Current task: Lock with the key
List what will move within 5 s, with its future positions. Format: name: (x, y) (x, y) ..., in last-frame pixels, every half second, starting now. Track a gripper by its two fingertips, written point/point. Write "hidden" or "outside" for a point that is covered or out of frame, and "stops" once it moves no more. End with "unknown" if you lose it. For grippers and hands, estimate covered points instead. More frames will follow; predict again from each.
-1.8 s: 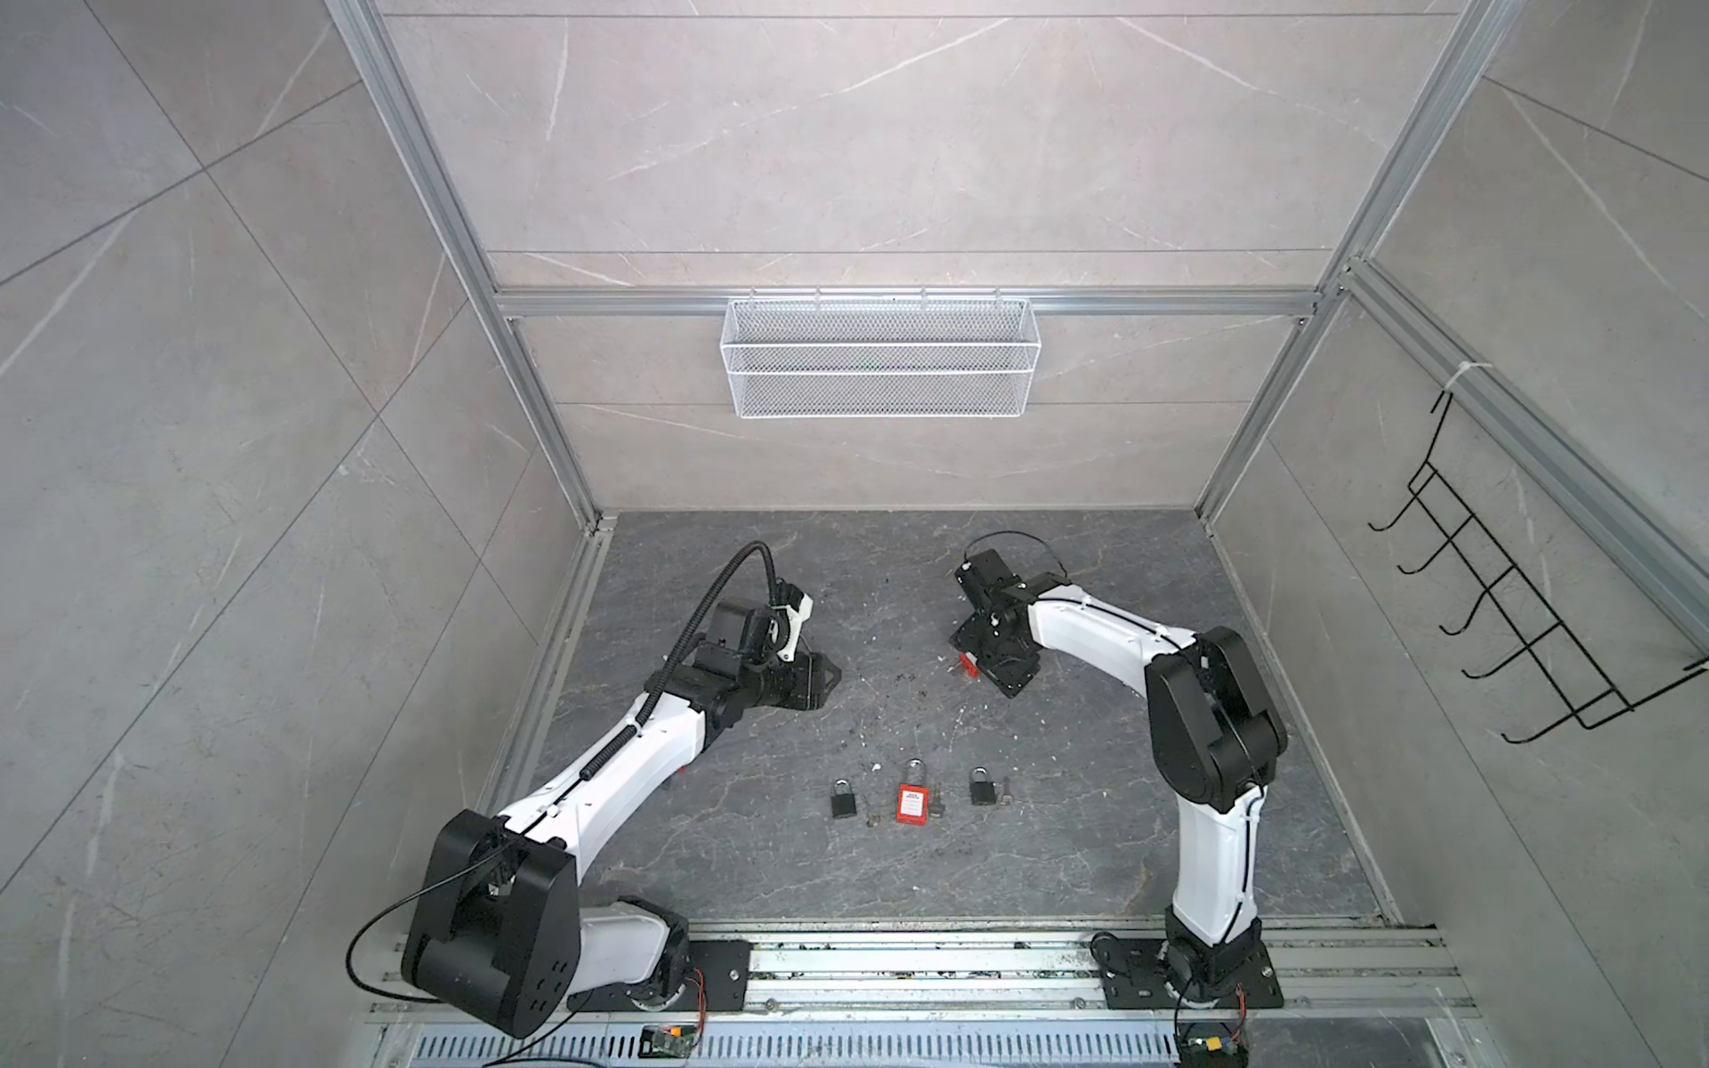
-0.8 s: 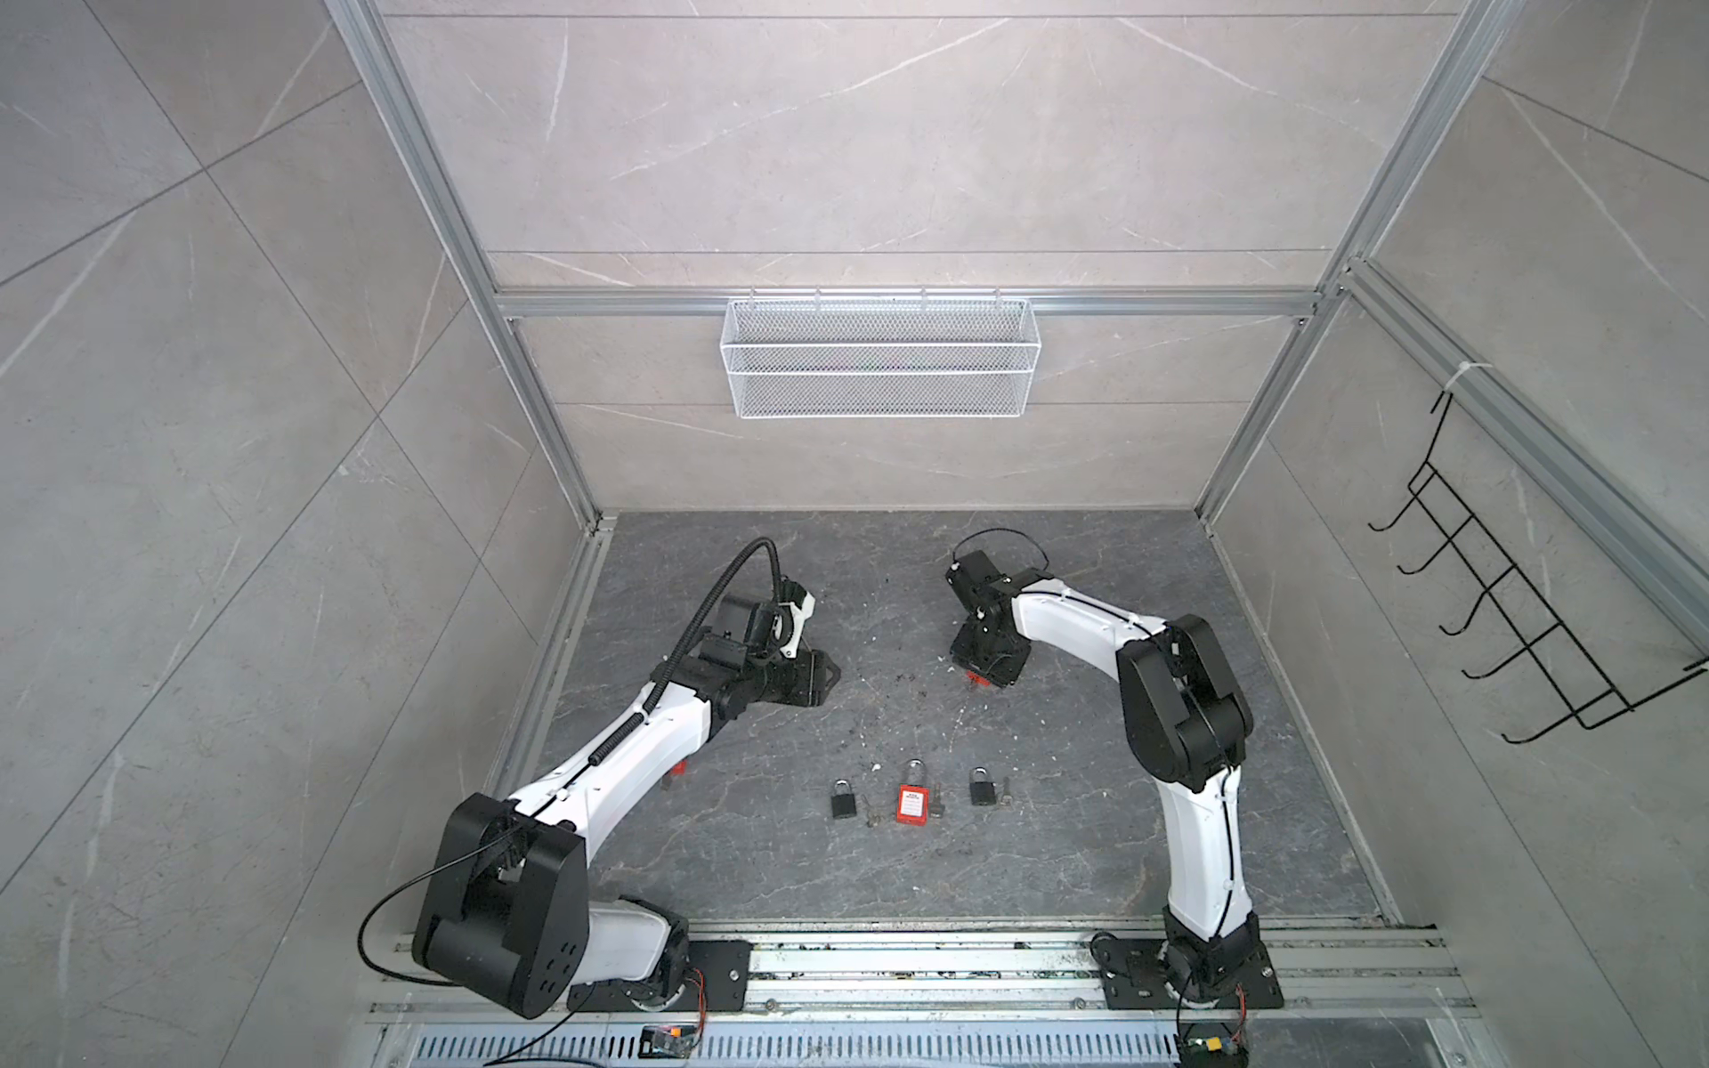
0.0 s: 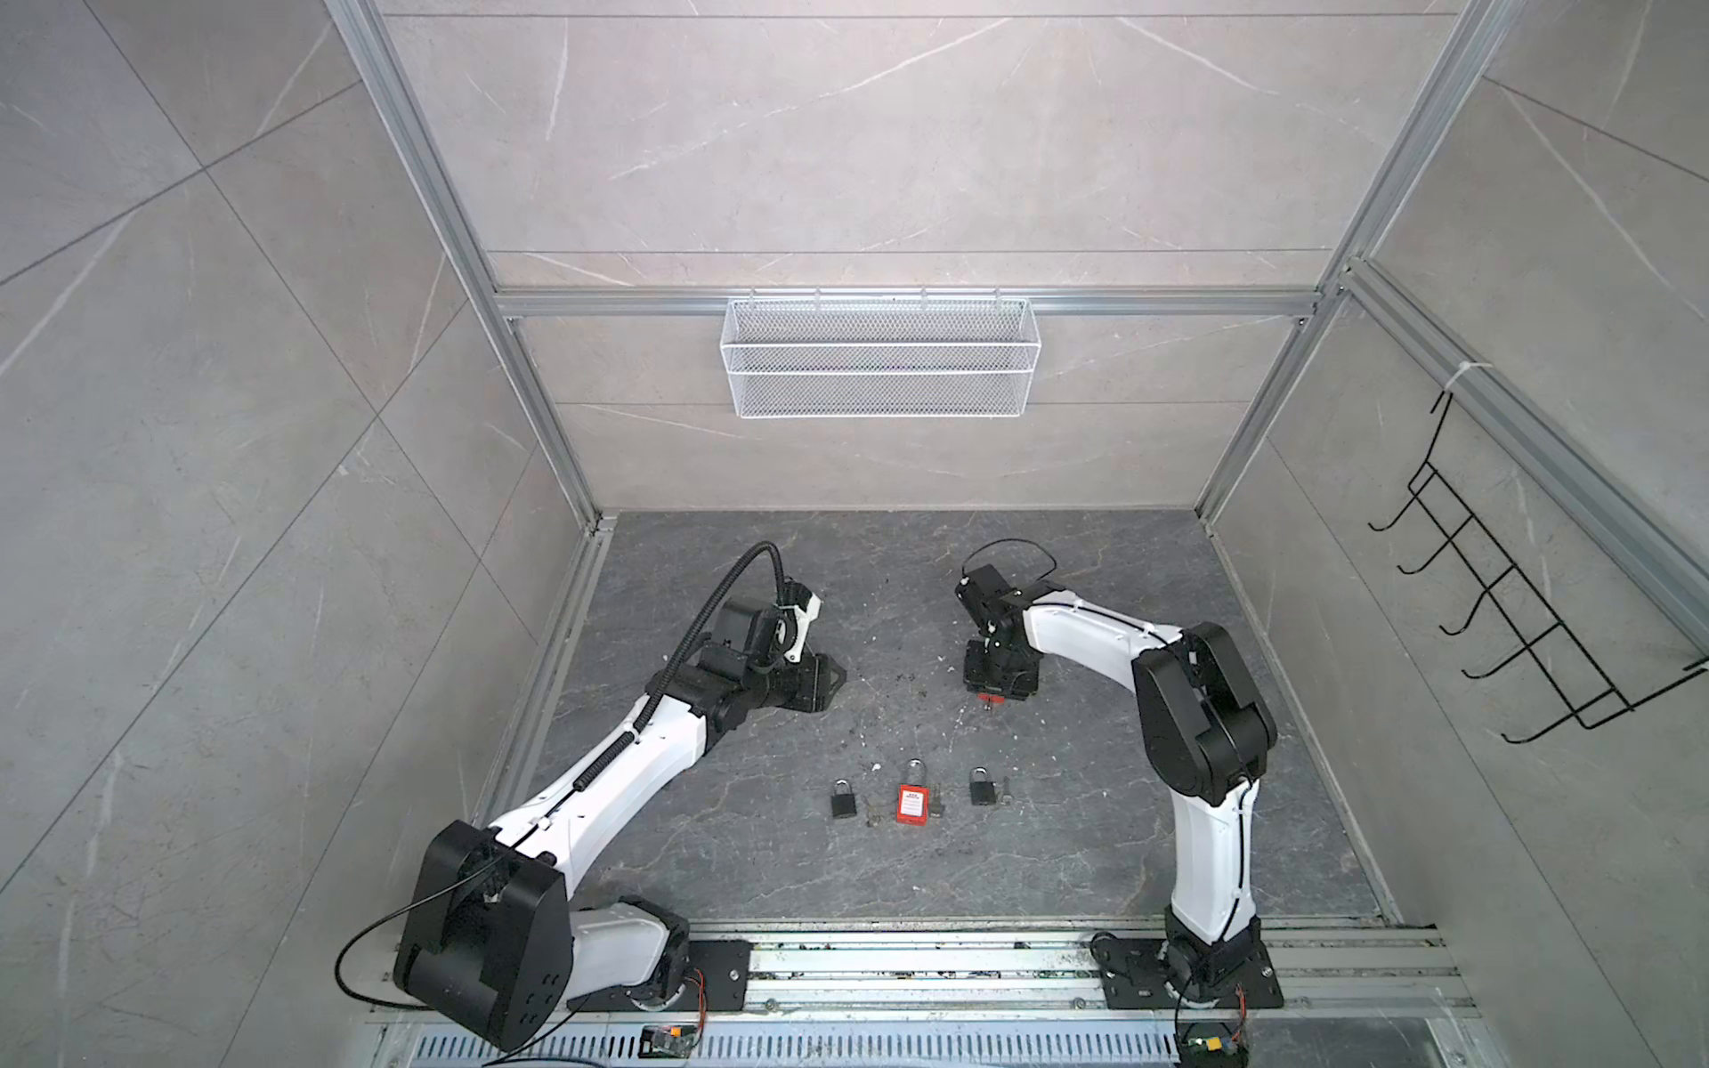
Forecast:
red padlock: (991, 689) (993, 653) (1004, 705) (977, 753) stops
robot's left gripper: (813, 672)/(843, 677) (821, 660)/(849, 674) (888, 682)/(902, 717) (913, 685)/(921, 722) (920, 713)/(924, 745) (925, 729)/(925, 733) (929, 735)/(930, 737) (939, 743)/(940, 745) stops
robot's right gripper: (980, 690)/(1004, 694) (989, 671)/(1012, 662) (1007, 729)/(1015, 701) (990, 774)/(991, 742) (989, 775)/(990, 743) (984, 772)/(985, 740) (986, 761)/(989, 714) (1003, 759)/(1003, 722) (1010, 774)/(1008, 746) stops

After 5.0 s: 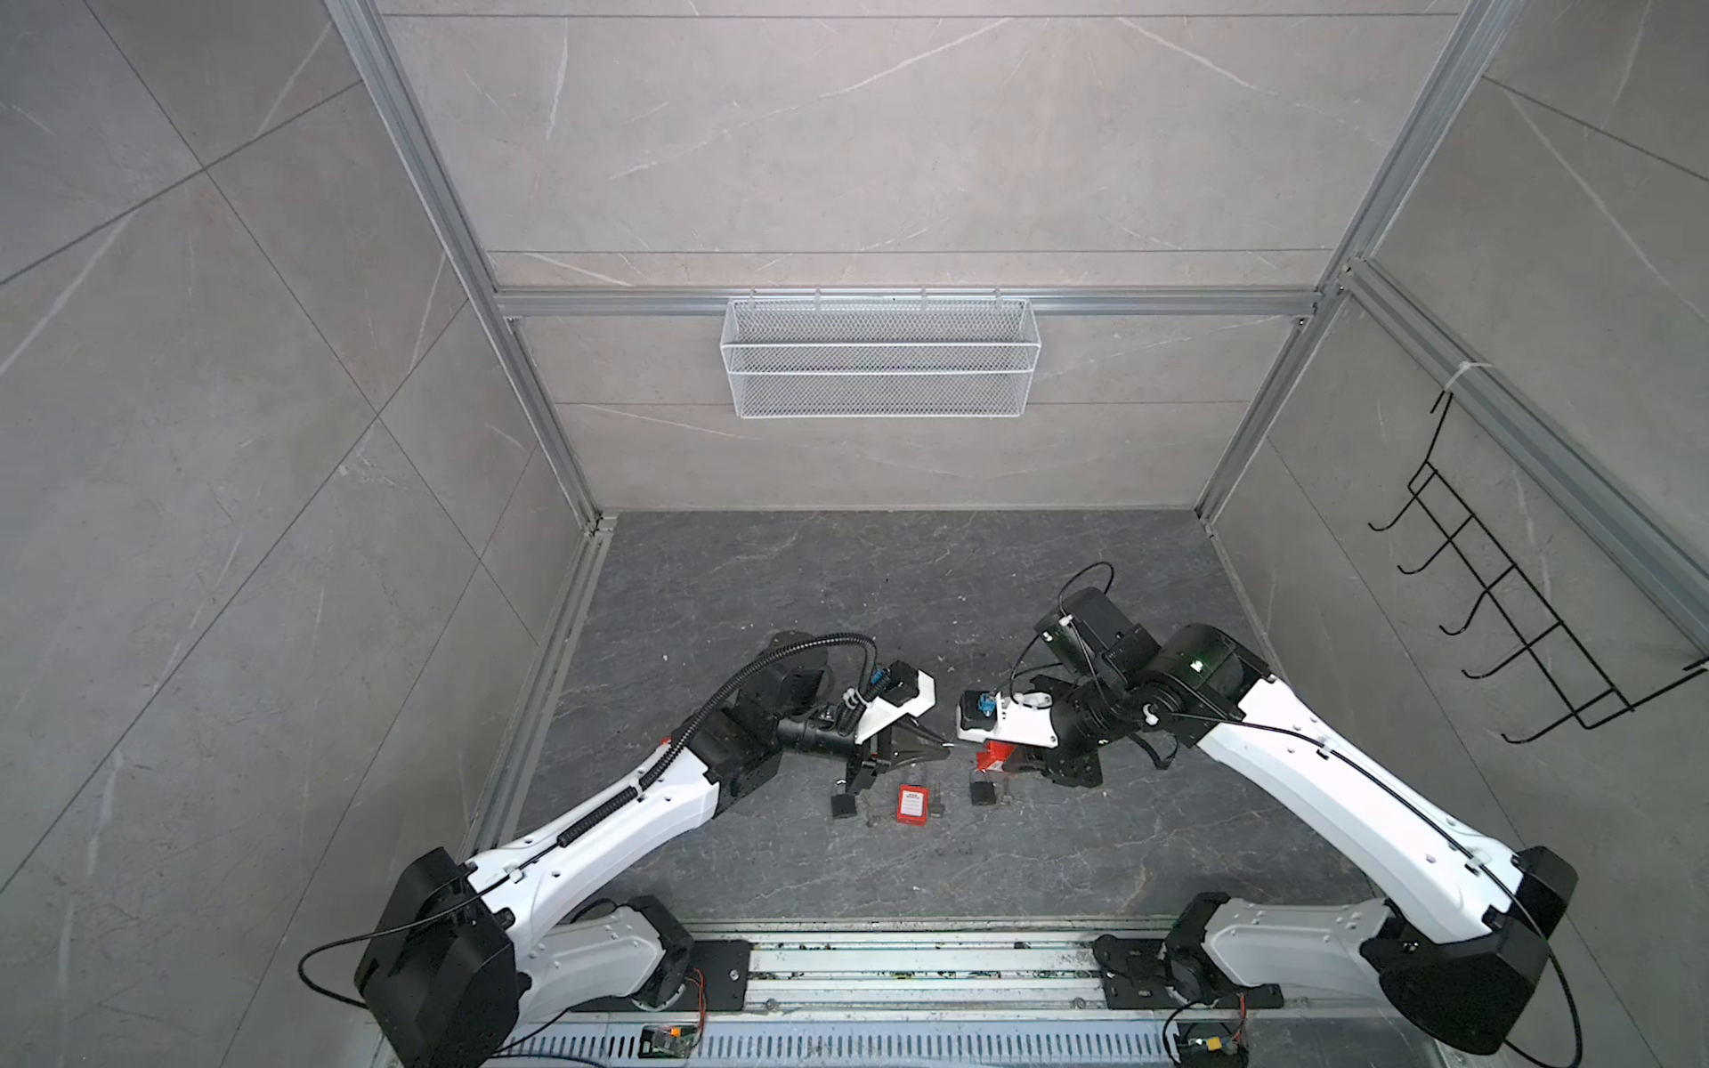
robot's right gripper: (1007, 767)/(1006, 750) (1005, 763)/(1004, 746) (999, 770)/(997, 753) (998, 766)/(997, 749) (989, 726)/(989, 684) (1033, 731)/(1035, 697) (1025, 751)/(1024, 726) (1016, 760)/(1014, 731) (1022, 771)/(1019, 738) (996, 765)/(993, 731) (1000, 752)/(998, 736)

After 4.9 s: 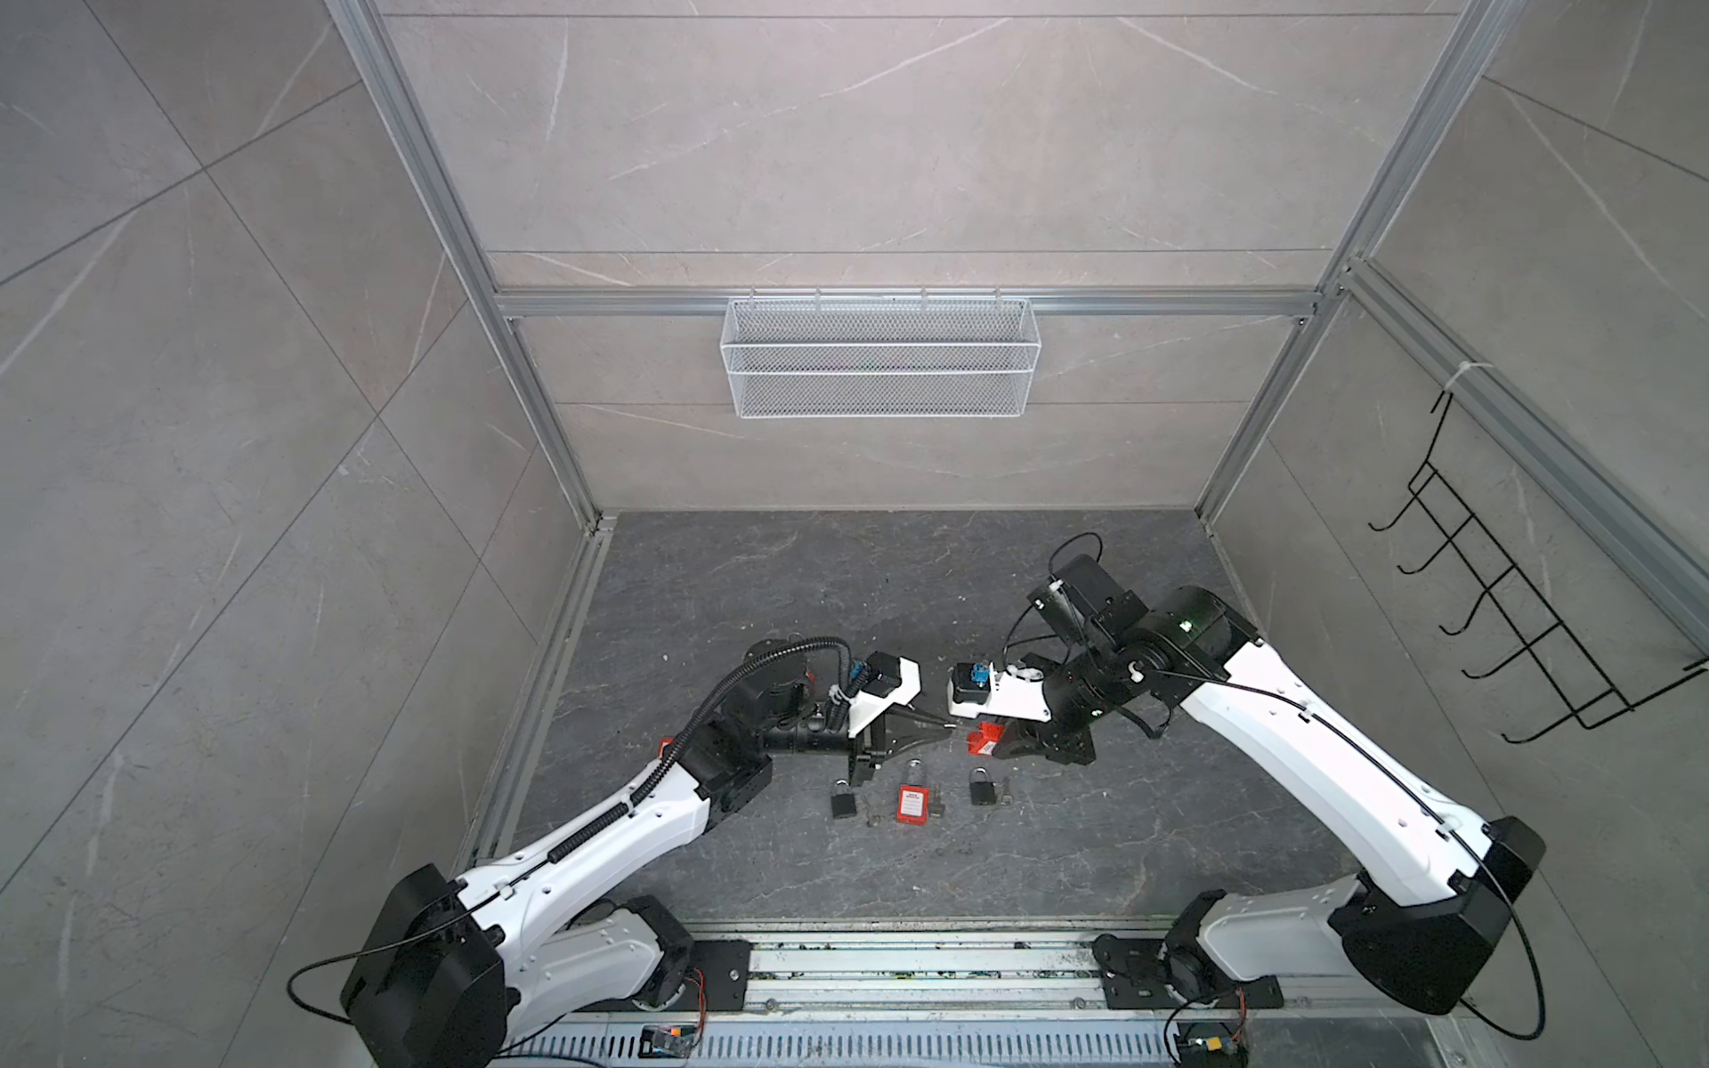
robot's right gripper: (999, 753)/(997, 737) (1006, 758)/(1003, 742) (1010, 764)/(1006, 732) (1062, 774)/(1061, 734) (1049, 788)/(1047, 757) (1033, 779)/(1032, 751) (1040, 764)/(1040, 734) (1046, 773)/(1045, 737) (1038, 764)/(1037, 748) stops

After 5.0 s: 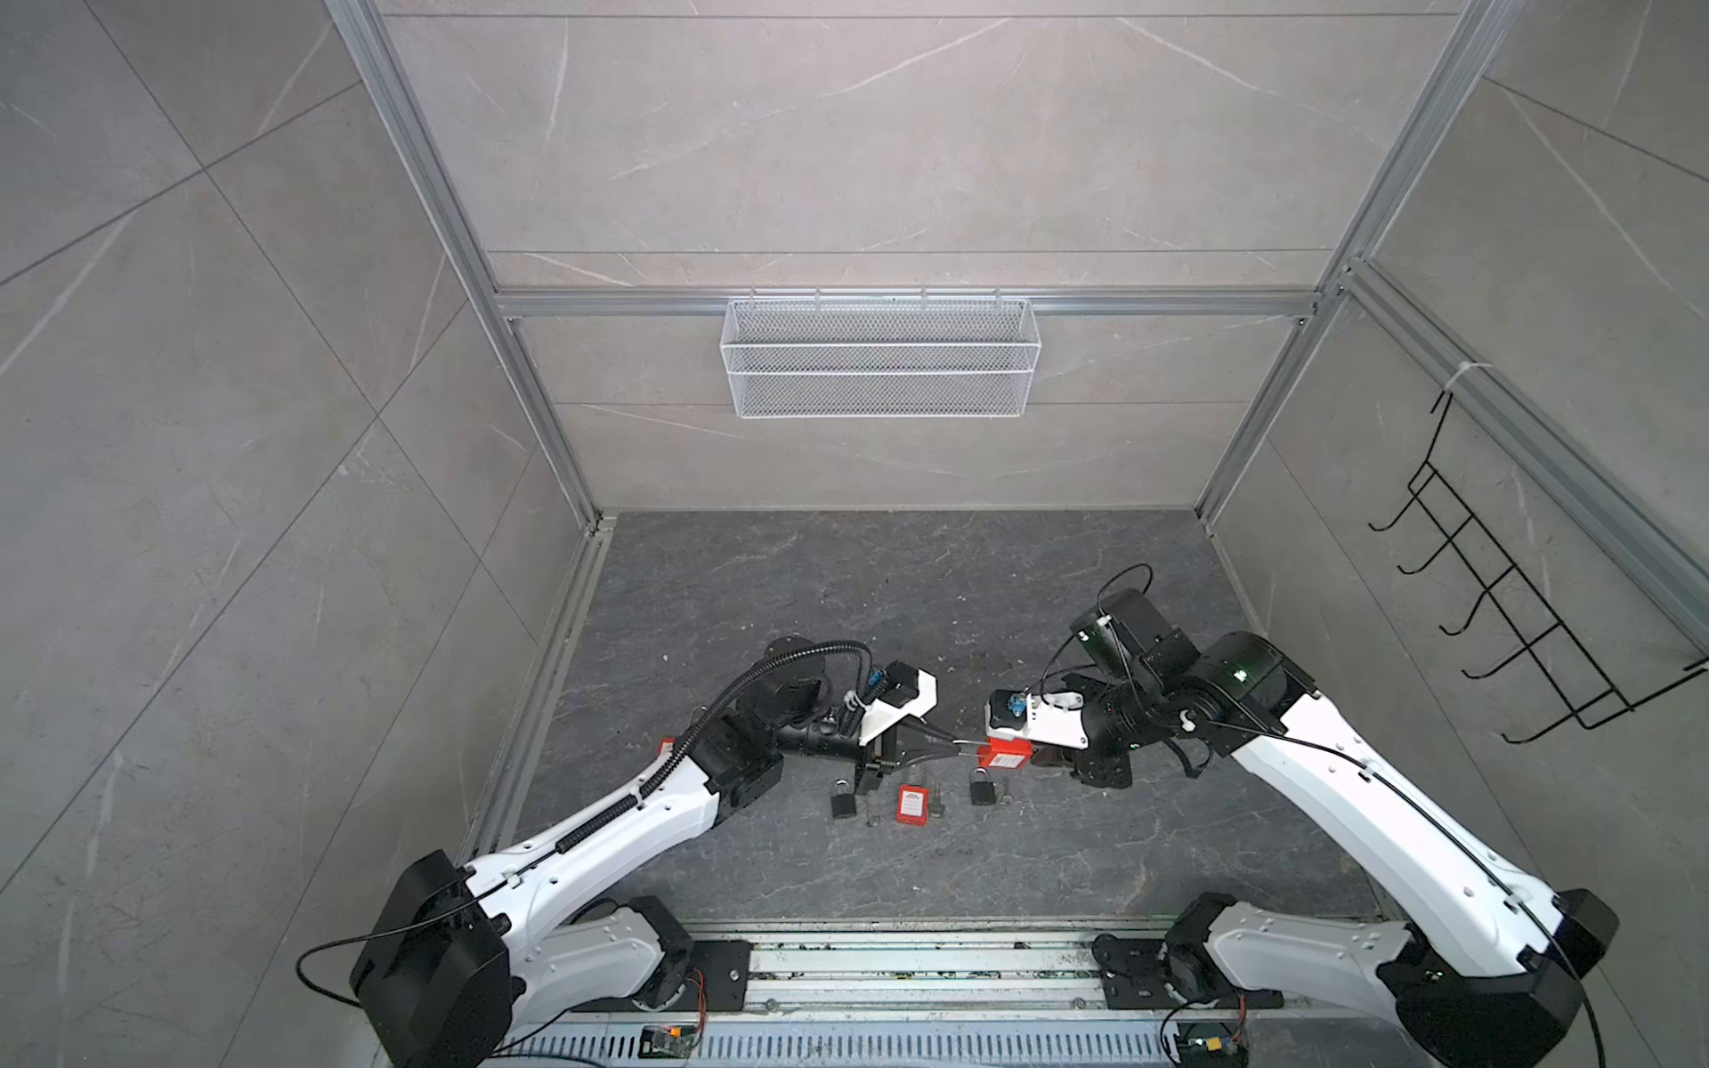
red padlock: (1001, 753) (996, 764) (966, 750) (954, 731) stops
robot's left gripper: (957, 746)/(957, 748) (953, 751)/(953, 754) (922, 753)/(922, 755) (920, 713)/(920, 715) (950, 689)/(950, 690) (955, 713)/(955, 714) (959, 719)/(959, 720) (964, 694)/(965, 700) (965, 672)/(969, 689) (865, 603)/(882, 618) (772, 662)/(805, 676)
robot's right gripper: (1037, 762)/(1036, 744) (1034, 773)/(1034, 771) (1044, 767)/(1044, 765) (1050, 746)/(1050, 744) (1056, 714)/(1057, 713) (1038, 721)/(1039, 720) (1031, 746)/(1032, 745) (1025, 753)/(1026, 753) (1021, 760)/(1022, 760) (1006, 730)/(1007, 730) (989, 737)/(991, 737)

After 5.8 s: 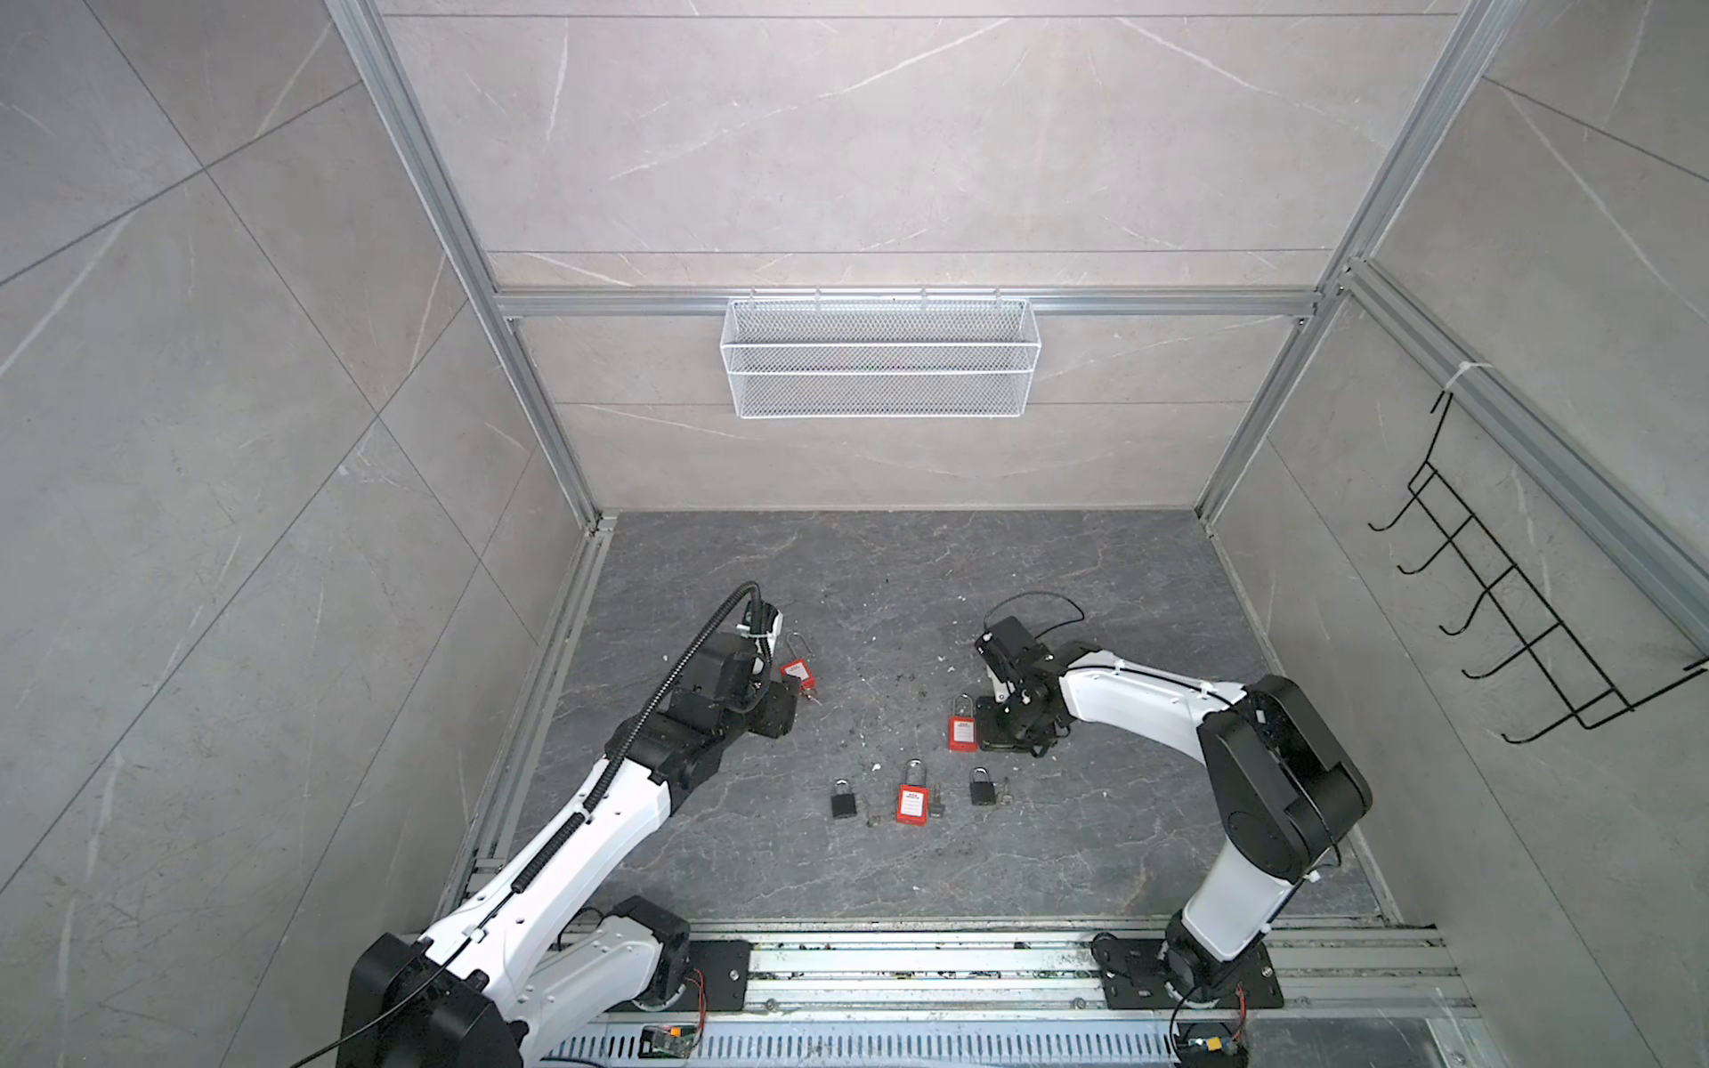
red padlock: (796, 676) (796, 676) (796, 676) (796, 676) (796, 676) hidden hidden (871, 671) (919, 701) (933, 720) (934, 723)
robot's left gripper: (748, 672)/(794, 683) (735, 674)/(785, 677) (684, 684)/(732, 663) (685, 691)/(731, 668) (683, 696)/(728, 674) (682, 701)/(726, 679) (683, 688)/(728, 673) (756, 671)/(787, 683) (850, 667)/(864, 706) (872, 679)/(877, 708) (882, 695)/(885, 718)
robot's right gripper: (993, 743)/(996, 743) (983, 711)/(1008, 712) (831, 665)/(890, 652) (776, 664)/(826, 650) (786, 685)/(823, 672) (791, 685)/(815, 676) (803, 686)/(825, 674) (891, 681)/(908, 659) (933, 730)/(943, 701) (945, 749)/(953, 719) (944, 748)/(951, 717)

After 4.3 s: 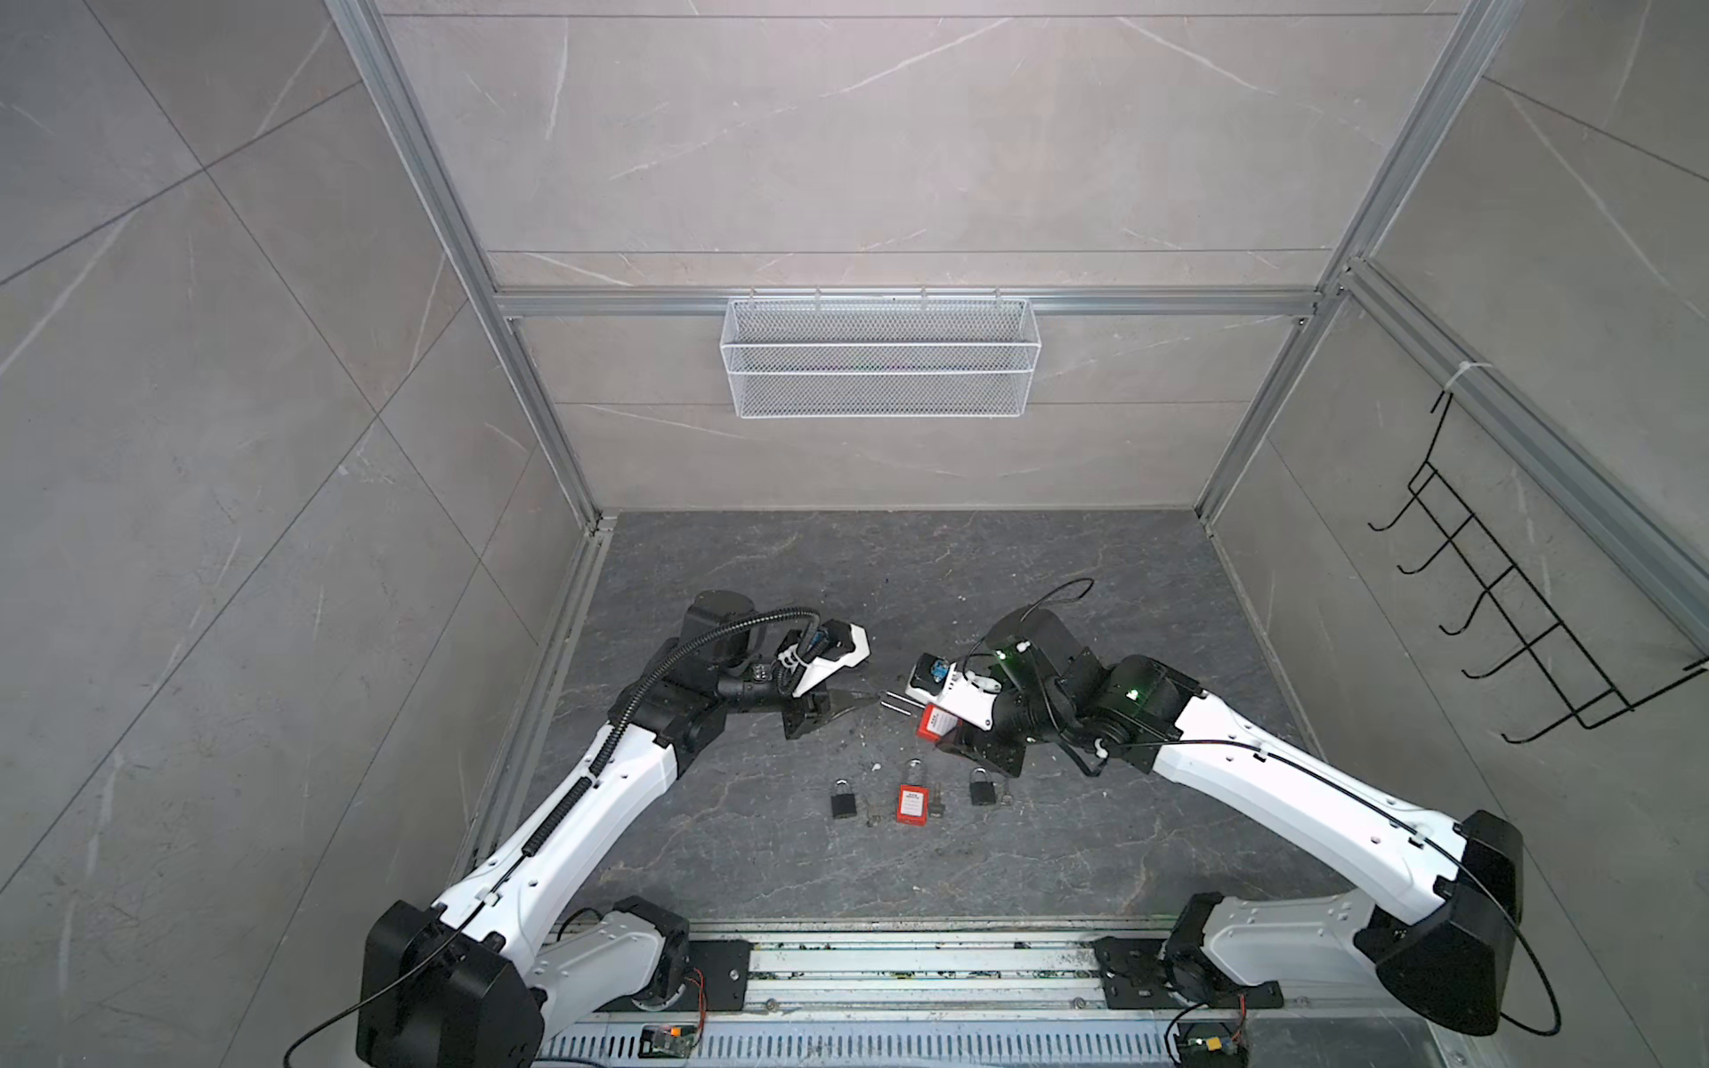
red padlock: (932, 718) (934, 722) (939, 722) (945, 713) (953, 726) (953, 734) (955, 740) (952, 740) (953, 735) (962, 741) (966, 747)
robot's left gripper: (868, 667)/(875, 697) (875, 686)/(880, 714) (892, 708)/(892, 710) (896, 710)/(896, 712) (904, 726)/(905, 728) (907, 730)/(907, 732) (917, 741)/(917, 744) stops
robot's right gripper: (942, 745)/(950, 715) (943, 746)/(950, 716) (947, 749)/(953, 718) (949, 748)/(967, 668) (965, 737)/(970, 690) (964, 745)/(964, 723) (973, 758)/(972, 741) (964, 759)/(964, 742) (963, 753)/(964, 736) (979, 742)/(985, 683) (1008, 761)/(1012, 716)

